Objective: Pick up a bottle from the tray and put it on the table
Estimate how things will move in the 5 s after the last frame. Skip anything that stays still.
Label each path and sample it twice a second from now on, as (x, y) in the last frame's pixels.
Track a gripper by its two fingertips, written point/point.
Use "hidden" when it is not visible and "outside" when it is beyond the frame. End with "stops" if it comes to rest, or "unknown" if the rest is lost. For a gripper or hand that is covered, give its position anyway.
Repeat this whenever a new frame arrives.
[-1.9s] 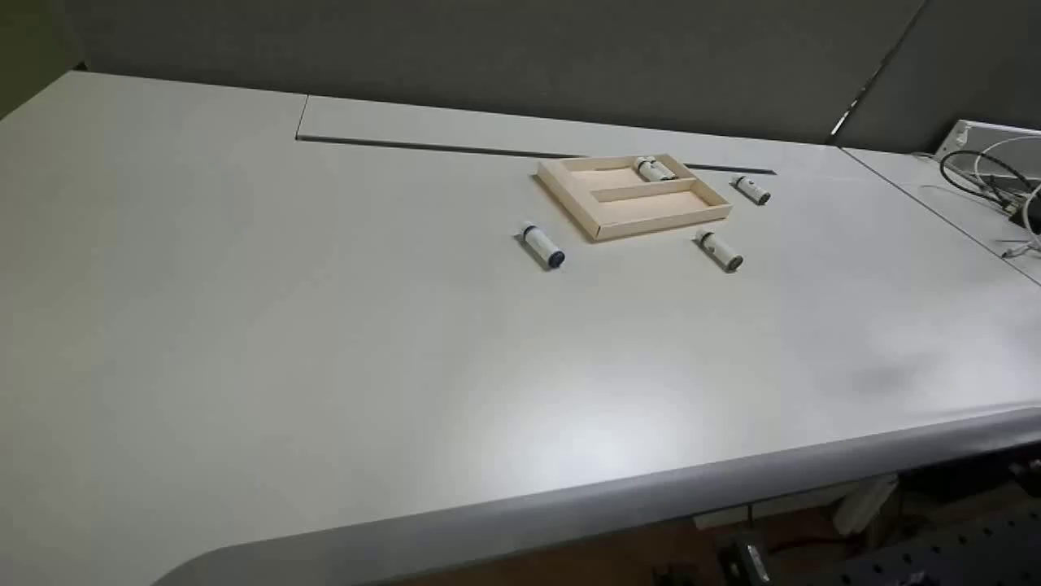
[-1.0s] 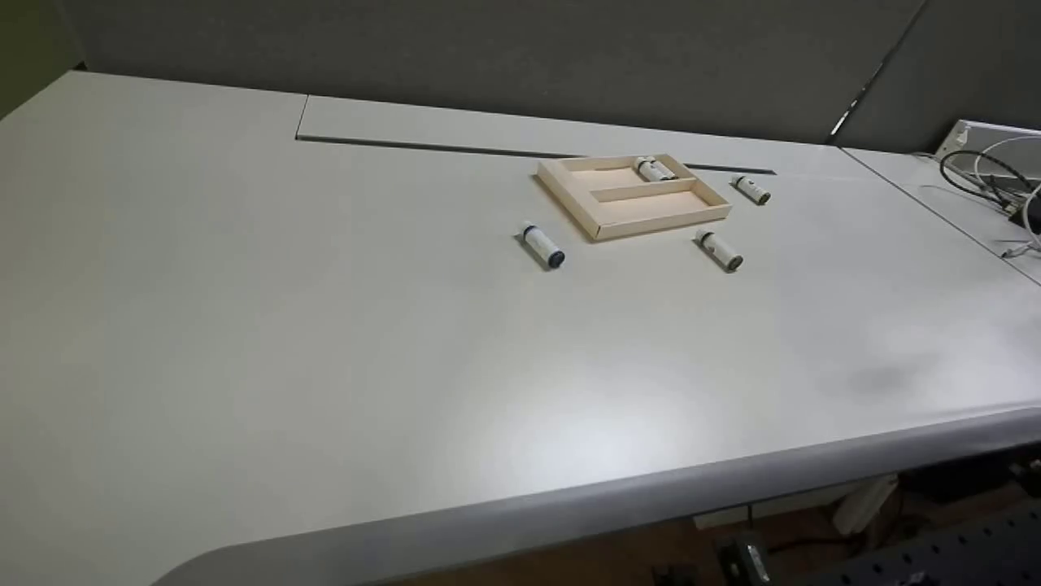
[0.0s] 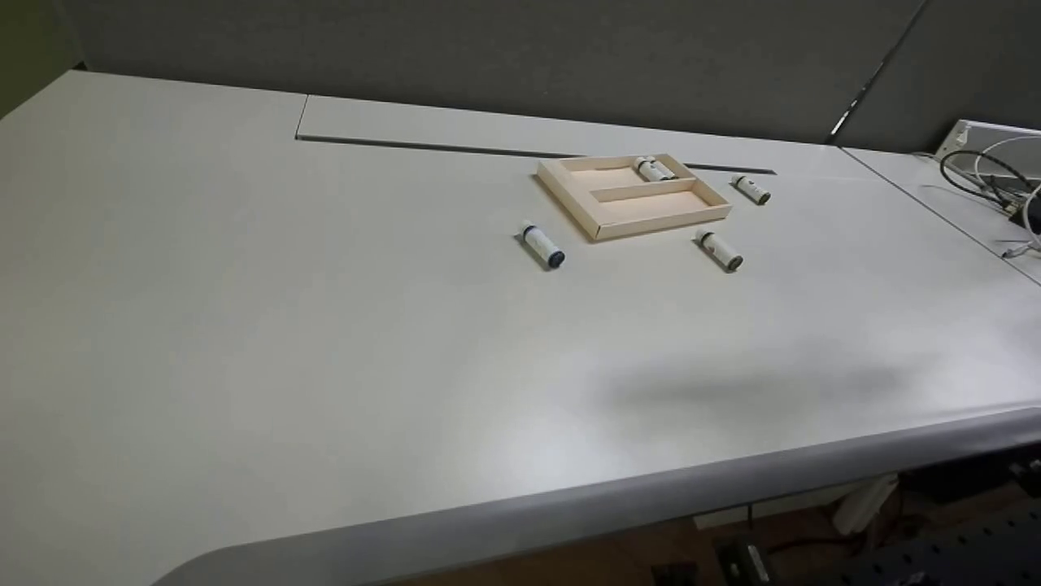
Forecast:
gripper: outside outside outside (839, 0)/outside (750, 65)/(715, 61) (709, 115)/(677, 118) (685, 147)/(655, 151) (667, 153)/(637, 157) (656, 162)/(626, 167) (656, 169)/(627, 173) (652, 176)/(630, 179)

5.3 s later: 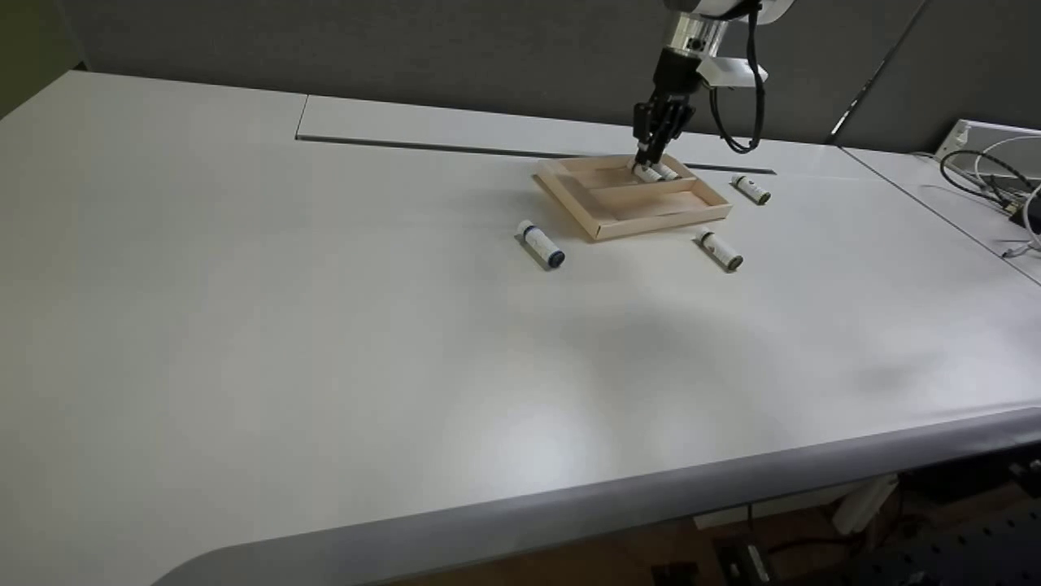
small white bottle: (647, 173) (646, 171) (645, 171) (644, 171) (644, 171) (641, 171) (651, 122) (698, 59) (756, 33) (794, 54) (794, 61)
gripper: (652, 161)/(640, 163) (661, 156)/(652, 158) (667, 154)/(642, 157) (668, 163)/(637, 166) (655, 173)/(632, 176) (647, 177)/(639, 178) (658, 140)/(649, 139) (707, 41)/(698, 38) (774, 33)/(765, 28) (814, 64)/(805, 58) (810, 65)/(801, 59)

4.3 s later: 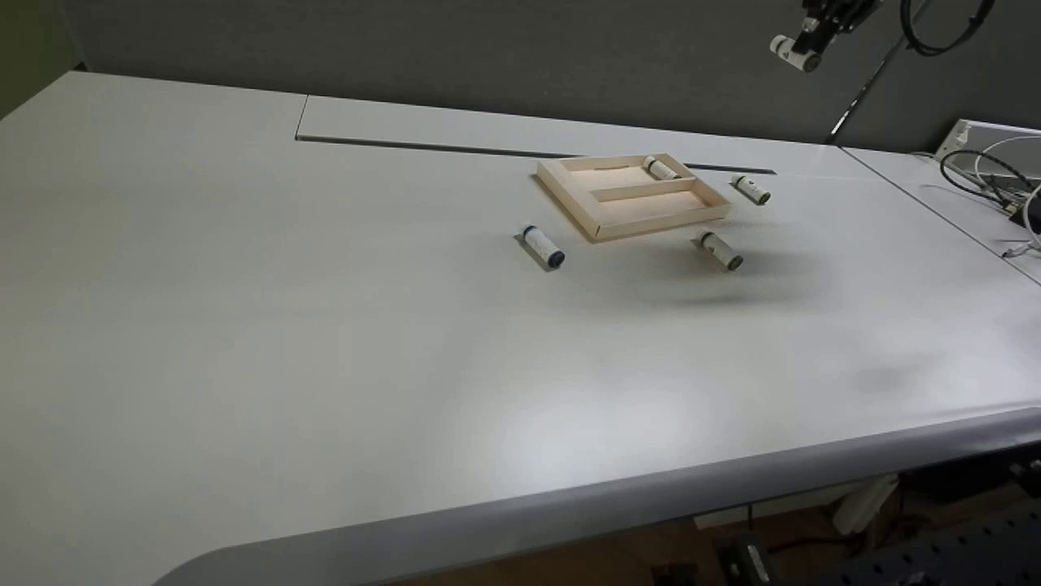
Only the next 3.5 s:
small white bottle: (794, 52) (794, 59) (794, 65) (783, 131) (795, 189) (792, 206) (788, 223) (786, 236)
gripper: (810, 59)/(801, 53) (810, 65)/(801, 59) (809, 70)/(800, 64) (798, 137)/(789, 134) (809, 193)/(800, 192) (805, 225)/(795, 226) (802, 235)/(792, 236) (821, 199)/(793, 200)

